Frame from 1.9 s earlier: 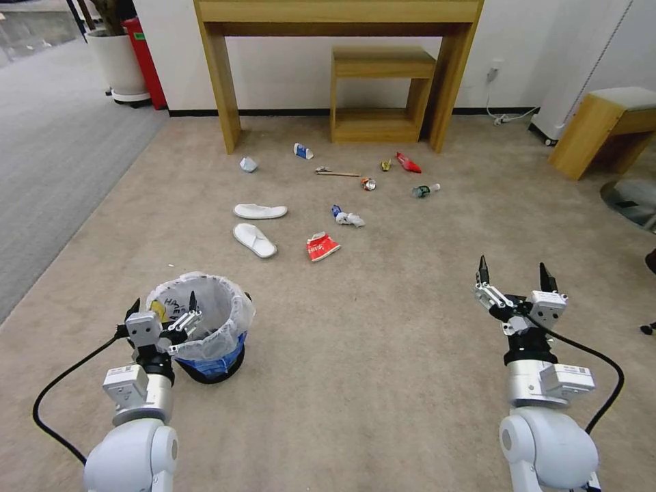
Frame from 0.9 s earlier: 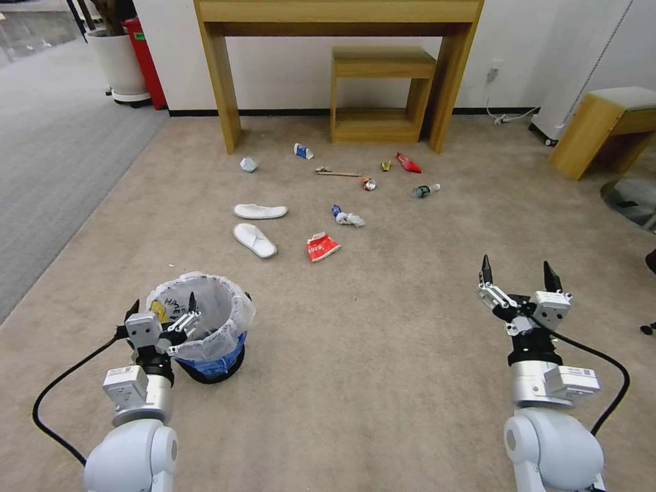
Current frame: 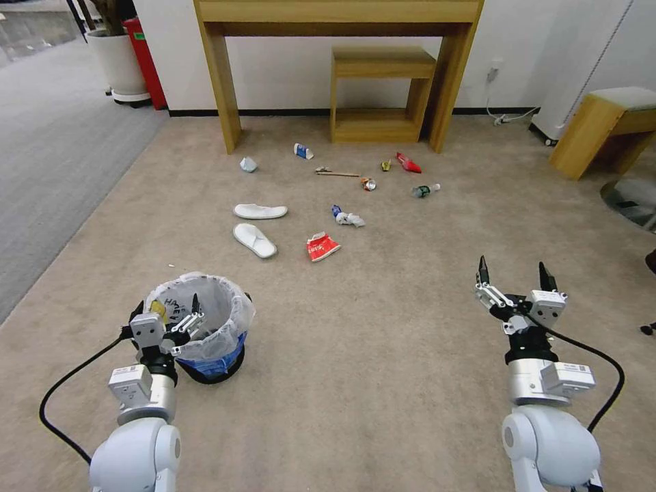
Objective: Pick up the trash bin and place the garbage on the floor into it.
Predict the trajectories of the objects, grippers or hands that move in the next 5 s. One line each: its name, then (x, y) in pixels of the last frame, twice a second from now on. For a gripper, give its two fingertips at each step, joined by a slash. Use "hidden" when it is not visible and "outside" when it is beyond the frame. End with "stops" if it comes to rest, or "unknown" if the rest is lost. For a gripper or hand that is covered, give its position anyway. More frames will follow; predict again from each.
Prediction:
trash bin with plastic liner: (202, 326) (197, 342) (188, 364) (175, 389) (176, 398) (186, 397) (195, 397) (214, 396) (220, 396) stops
white slipper: (254, 240) (253, 248) (250, 259) (247, 270) (249, 274) (254, 274) (259, 274) (271, 274) stops
white slipper: (260, 211) (258, 218) (256, 226) (254, 235) (255, 238) (260, 238) (265, 238) (275, 238) stops
robot's left gripper: (146, 306)/(198, 298) (146, 306)/(198, 298) (146, 306)/(199, 299) (142, 313)/(195, 305) (142, 313)/(195, 305) (140, 316)/(193, 308) (141, 317)/(193, 308) (143, 321)/(195, 312) (147, 346)/(198, 336) (139, 383)/(188, 372) (139, 391)/(185, 380)
robot's right gripper: (541, 266)/(482, 259) (538, 266)/(480, 260) (537, 266)/(479, 260) (537, 265)/(479, 259) (534, 263)/(476, 258) (531, 264)/(473, 260) (523, 266)/(467, 262) (521, 268)/(465, 264) (530, 267)/(474, 263) (524, 269)/(469, 265) (523, 273)/(469, 268)

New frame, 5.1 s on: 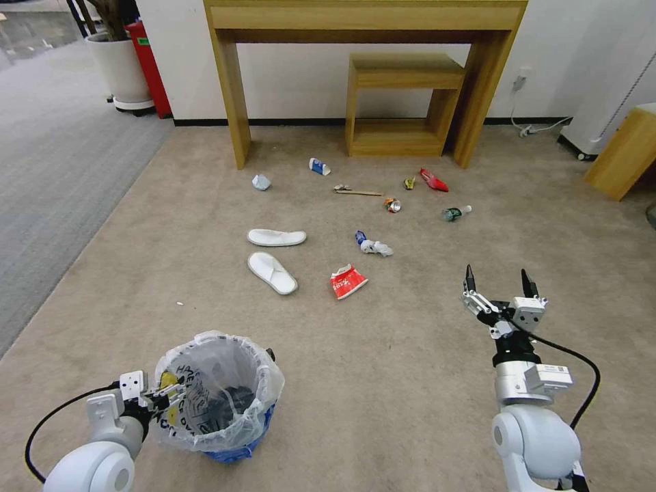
trash bin with plastic liner: (219, 396) (218, 396) (219, 395) (222, 385) (218, 384) (213, 363) (210, 365) stops
white slipper: (273, 274) (273, 274) (273, 274) (273, 274) (273, 274) (273, 274) (273, 274) (273, 274) (282, 274) (324, 274) (328, 274)
white slipper: (277, 238) (277, 238) (277, 238) (277, 238) (277, 238) (277, 238) (277, 238) (277, 238) (285, 238) (322, 239) (325, 239)
robot's left gripper: (139, 391)/(185, 380) (151, 389)/(191, 379) (167, 384)/(185, 380) (176, 387)/(177, 386) (170, 376)/(171, 376) (164, 355)/(165, 355) (160, 356)/(162, 356) stops
robot's right gripper: (523, 273)/(469, 268) (522, 274)/(468, 269) (524, 273)/(469, 268) (524, 274)/(470, 269) (528, 274)/(472, 269) (532, 271)/(475, 266) (542, 269)/(484, 265) stops

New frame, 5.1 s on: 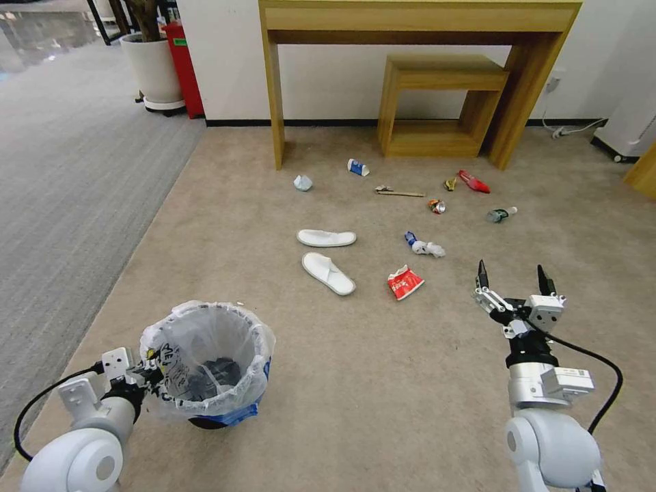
white slipper: (329, 274) (330, 274) (336, 274) (349, 274) (348, 275) (350, 290) (352, 308) (354, 326) (356, 344) (358, 362) (359, 365)
white slipper: (326, 239) (327, 239) (333, 239) (345, 239) (344, 240) (346, 251) (347, 264) (348, 278) (349, 291) (351, 304) (352, 307)
robot's right gripper: (539, 268)/(481, 264) (538, 269)/(480, 265) (538, 271)/(480, 266) (538, 270)/(480, 265) (535, 268)/(478, 264) (535, 269)/(477, 265) (534, 269)/(477, 265) (532, 270)/(475, 266) (532, 271)/(475, 267) (526, 273)/(471, 269) (499, 286)/(453, 284)

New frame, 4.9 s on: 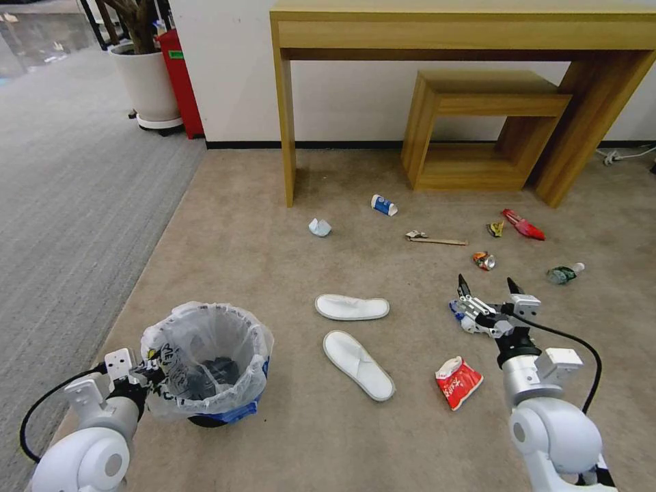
trash bin with plastic liner: (207, 364) (210, 364) (212, 365) (213, 366) (209, 365) (209, 365) (208, 365) (209, 363) (210, 363) (213, 364) (223, 363)
white slipper: (359, 365) (359, 365) (359, 365) (359, 365) (359, 365) (359, 365) (359, 365) (357, 366) (356, 352) (352, 328) (309, 289)
robot's left gripper: (159, 355)/(160, 354) (162, 355)/(164, 355) (165, 356)/(166, 355) (166, 357)/(167, 357) (162, 359)/(163, 358) (160, 359)/(161, 359) (162, 359)/(163, 358) (162, 357)/(163, 357) (162, 358)/(163, 357) (167, 357)/(168, 357) (175, 354)/(176, 354)
robot's right gripper: (507, 282)/(459, 278) (478, 317)/(439, 322) (452, 349)/(417, 356) (406, 352)/(376, 364) (380, 346)/(353, 361) (360, 345)/(337, 358) (363, 347)/(348, 356) (356, 354)/(348, 360) (355, 352)/(355, 352) (353, 315)/(353, 315) (314, 274)/(314, 274)

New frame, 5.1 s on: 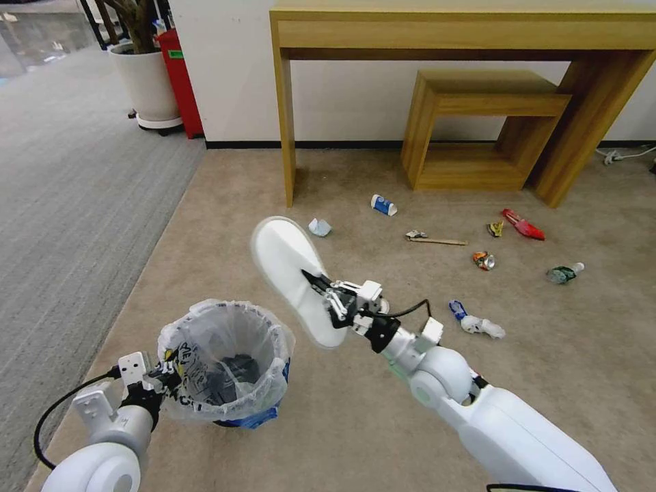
white slipper: (300, 281) (255, 300) (209, 319) (196, 345) (218, 367) (218, 365) (218, 363) (218, 363) (214, 363) stops
robot's left gripper: (176, 354)/(177, 354) (172, 359)/(173, 359) (171, 357)/(173, 357) (171, 356)/(172, 355) (170, 354)/(171, 354) (164, 355)/(166, 354) (169, 353)/(170, 353) (169, 353)/(170, 353) (164, 353)/(165, 352) stops
robot's right gripper: (302, 272)/(302, 273) (202, 280)/(202, 280) (182, 322)/(182, 322) (188, 323)/(185, 328) (200, 305)/(179, 337) (302, 223)/(264, 244) (454, 227)/(411, 234) (507, 239)/(460, 242) (507, 245)/(460, 247) (500, 249)/(454, 252) (494, 250)/(448, 254)

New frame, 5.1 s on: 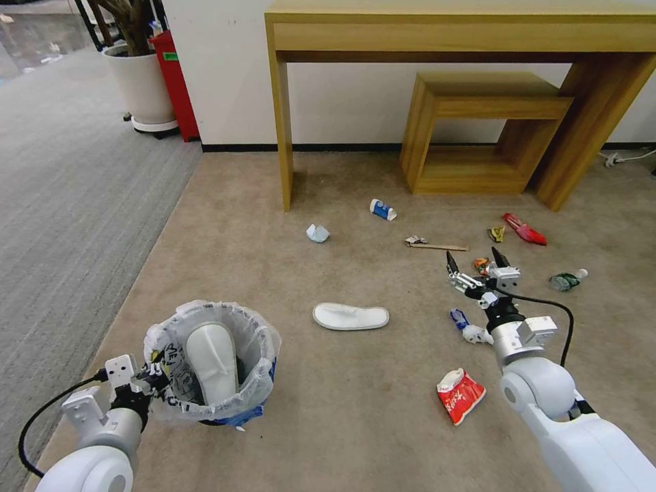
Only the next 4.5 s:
white slipper: (351, 317) (351, 325) (352, 334) (352, 342) (354, 352) stops
robot's right gripper: (493, 250)/(448, 254) (491, 251)/(446, 255) (491, 251)/(446, 256) (489, 252)/(444, 256) (488, 251)/(443, 256) (446, 269)/(410, 289) (432, 300)/(406, 328) (401, 333)/(384, 363) (367, 336)/(353, 363) (363, 342)/(352, 361)

